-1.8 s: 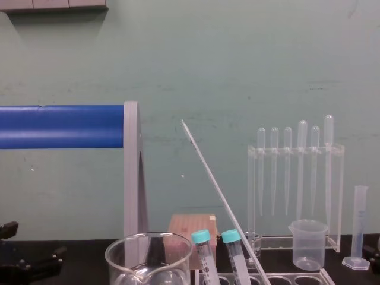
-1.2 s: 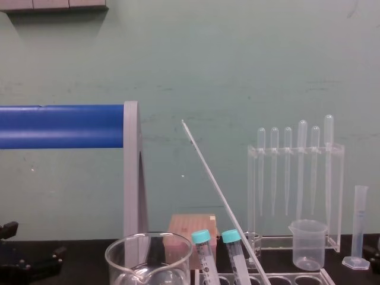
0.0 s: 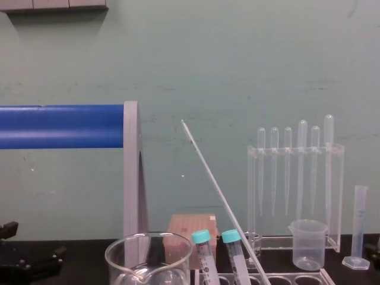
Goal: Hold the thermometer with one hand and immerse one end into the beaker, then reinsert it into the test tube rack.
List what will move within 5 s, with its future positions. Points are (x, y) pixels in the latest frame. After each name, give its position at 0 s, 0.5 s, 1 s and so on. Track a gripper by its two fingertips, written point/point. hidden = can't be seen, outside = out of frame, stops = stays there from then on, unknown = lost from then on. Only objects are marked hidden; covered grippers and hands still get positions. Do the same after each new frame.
glass thermometer: (241, 232) (241, 232) (241, 232) (241, 232) (241, 232) (241, 232) (242, 232) (242, 226) (250, 156) (233, 85) (178, 62)
right black gripper: (367, 251)/(379, 242) (287, 198)/(315, 184) (224, 176)/(258, 162) (191, 184)/(227, 169) (186, 185)/(220, 171) (193, 182)/(214, 173) (203, 179)/(212, 175) (207, 171)/(214, 169) (228, 92)/(234, 91) (243, 34)/(249, 34) outside

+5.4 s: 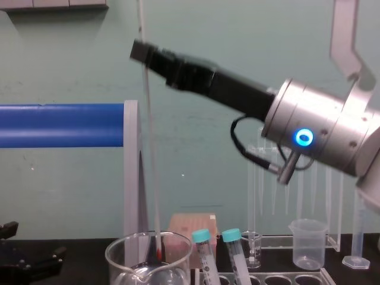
glass thermometer: (150, 123) (141, 168) (140, 189) (141, 195) (141, 196) (140, 197) (141, 199) (141, 201) (142, 202) (142, 205) (142, 206)
right black gripper: (134, 50)/(140, 49) (124, 103)/(130, 102) (122, 126)/(128, 123) (122, 133)/(128, 130) (121, 134)/(128, 131) (121, 134)/(127, 132) (121, 137)/(128, 134) (122, 138)/(128, 136) (121, 140)/(128, 137) (122, 143)/(128, 140) (121, 145)/(128, 142)

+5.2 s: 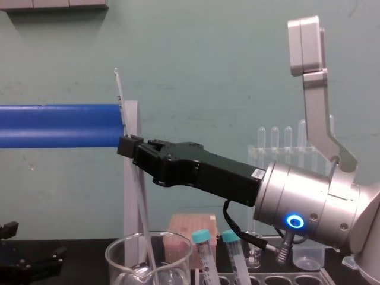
glass thermometer: (142, 207) (142, 209) (143, 211) (143, 210) (143, 208) (143, 202) (153, 145) (209, 28) (241, 81) (273, 134) (277, 167)
right black gripper: (121, 145)/(128, 142) (121, 148)/(128, 145) (122, 150)/(129, 147) (122, 149)/(129, 146) (122, 147)/(129, 144) (123, 141)/(130, 138) (129, 101)/(136, 100) outside outside (270, 74)/(277, 75) (263, 97)/(270, 97)

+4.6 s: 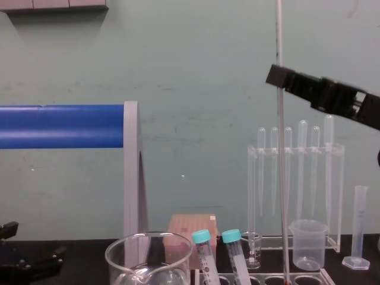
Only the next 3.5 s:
glass thermometer: (281, 148) (275, 173) (269, 199) (265, 217) (262, 221) (250, 229) (248, 232) (248, 233)
right black gripper: (270, 74)/(277, 75) (261, 105)/(268, 105) (251, 137)/(258, 135) (245, 155)/(252, 152) (242, 157)/(250, 153) (239, 156)/(258, 147) (265, 148)/(296, 139) (319, 202)/(349, 198)

